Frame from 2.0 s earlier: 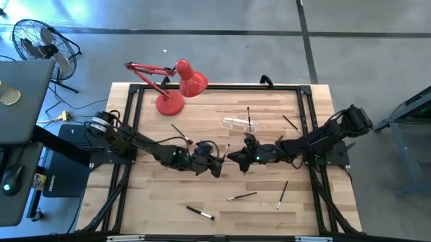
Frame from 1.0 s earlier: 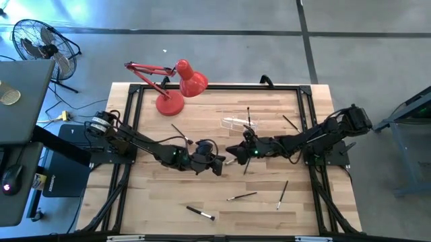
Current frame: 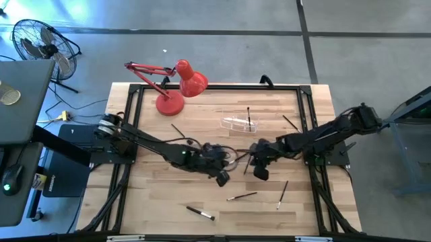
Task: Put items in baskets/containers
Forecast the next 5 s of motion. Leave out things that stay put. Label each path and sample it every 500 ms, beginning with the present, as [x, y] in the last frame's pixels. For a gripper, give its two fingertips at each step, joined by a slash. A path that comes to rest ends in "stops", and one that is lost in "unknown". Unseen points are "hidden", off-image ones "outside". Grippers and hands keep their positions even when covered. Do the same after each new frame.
thin black makeup brush: [237, 159] [237, 159] [237, 159] [235, 159] [232, 159] [221, 160] [216, 160] [216, 161] [218, 160] [222, 159] [225, 158]
robot's left gripper: [229, 163]/[229, 163] [235, 162]/[236, 165] [230, 157]/[232, 163] [224, 160]/[226, 167] [212, 164]/[212, 165] [200, 164]/[200, 164] [196, 165]/[196, 165] [197, 166]/[197, 166] [204, 169]/[204, 169] [209, 165]/[209, 165] [210, 166]/[210, 166]
robot's right gripper: [251, 164]/[251, 164] [258, 157]/[258, 156] [257, 154]/[257, 154] [257, 153]/[257, 153] [248, 153]/[248, 153] [248, 155]/[248, 155] [238, 167]/[238, 167] [240, 166]/[240, 166] [238, 164]/[239, 163] [232, 165]/[232, 160] [225, 162]/[224, 157]

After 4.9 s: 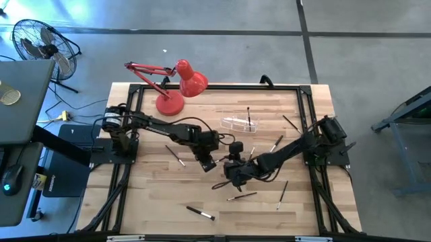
thin black makeup brush: [224, 158] [226, 159] [227, 159] [228, 159] [229, 160] [232, 155] [241, 143] [249, 131] [255, 119] [252, 115] [249, 118]
robot's left gripper: [210, 166]/[210, 166] [213, 168]/[213, 168] [214, 168]/[214, 168] [216, 168]/[216, 168] [216, 168]/[216, 169] [212, 165]/[213, 167] [192, 153]/[193, 156] [182, 155]/[183, 157] [183, 151]/[184, 153] [184, 144]/[185, 146] [185, 143]/[186, 146]
robot's right gripper: [225, 163]/[225, 157] [225, 162]/[225, 157] [229, 161]/[228, 155] [228, 159]/[228, 157] [229, 160]/[229, 159] [231, 161]/[231, 159] [239, 161]/[240, 161] [252, 138]/[253, 138] [251, 117]/[251, 116] [247, 116]/[248, 116] [246, 117]/[247, 116]

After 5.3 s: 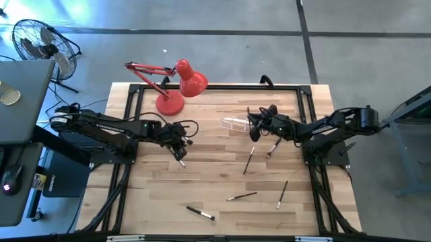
makeup brush with wide dark bristles: [182, 134] [182, 134] [182, 134] [182, 134] [182, 134] [182, 134] [181, 139] [182, 145] stops
robot's left gripper: [185, 143]/[186, 146] [185, 143]/[186, 146] [185, 142]/[186, 145] [185, 142]/[184, 145] [182, 136]/[181, 138] [184, 136]/[183, 138] [181, 141]/[181, 141] [187, 145]/[187, 145] stops
robot's right gripper: [247, 116]/[248, 114] [245, 111]/[247, 110] [232, 122]/[233, 121] [231, 132]/[231, 132] [236, 141]/[236, 141] stops

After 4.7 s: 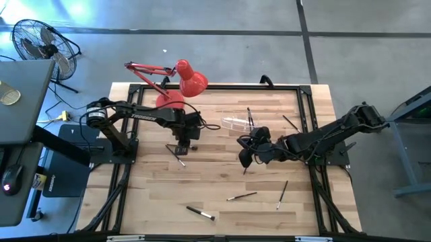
makeup brush with wide dark bristles: [182, 146] [182, 144] [181, 143] [182, 144] [191, 142] [200, 136] [204, 135] [207, 136] stops
robot's left gripper: [189, 144]/[189, 147] [191, 145]/[189, 149] [191, 145]/[190, 150] [191, 148]/[191, 148] [196, 138]/[196, 138] [201, 133]/[201, 133] [206, 131]/[206, 131] [208, 134]/[208, 134] stops
robot's right gripper: [238, 141]/[238, 141] [238, 141]/[238, 141] [238, 142]/[238, 142] [237, 142]/[237, 142] [238, 144]/[238, 144] [246, 148]/[246, 148] [243, 141]/[245, 140] [218, 140]/[222, 135] [206, 139]/[210, 132] [205, 135]/[206, 134] [205, 137]/[205, 136]

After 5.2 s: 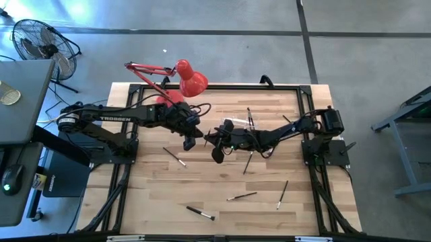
makeup brush with wide dark bristles: [207, 137] [213, 129] [214, 131] [215, 133] [215, 134] [214, 133] [213, 134] [218, 130] [228, 118] [234, 105] [233, 110]
robot's left gripper: [203, 135]/[203, 136] [204, 131]/[205, 136] [212, 130]/[213, 135] [216, 134]/[217, 138] [217, 134]/[217, 138] [217, 136]/[217, 137] [214, 137]/[214, 138] [219, 133]/[219, 133] [234, 119]/[234, 119] [236, 105]/[236, 105] [233, 107]/[235, 109]
robot's right gripper: [205, 138]/[205, 138] [211, 128]/[211, 127] [213, 133]/[213, 133] [213, 133]/[213, 133] [213, 132]/[213, 132] [212, 131]/[212, 130] [221, 130]/[222, 127] [256, 134]/[257, 134] [264, 142]/[264, 142] [265, 149]/[265, 149] [265, 149]/[265, 148]

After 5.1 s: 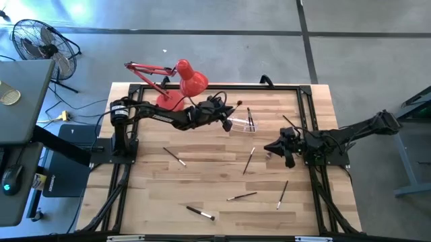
robot's left gripper: [233, 107]/[235, 109] [238, 104]/[240, 106] [237, 125]/[237, 125] [213, 141]/[213, 141] [197, 154]/[197, 154] [195, 155]/[195, 155] [202, 153]/[202, 153] stops
robot's right gripper: [264, 148]/[264, 148] [264, 146]/[264, 146] [265, 137]/[265, 137] [262, 135]/[262, 135] [270, 150]/[270, 150] [271, 146]/[271, 146] [275, 152]/[275, 152] [272, 154]/[272, 153] [275, 152]/[272, 148] [276, 154]/[272, 151] [273, 158]/[272, 157]

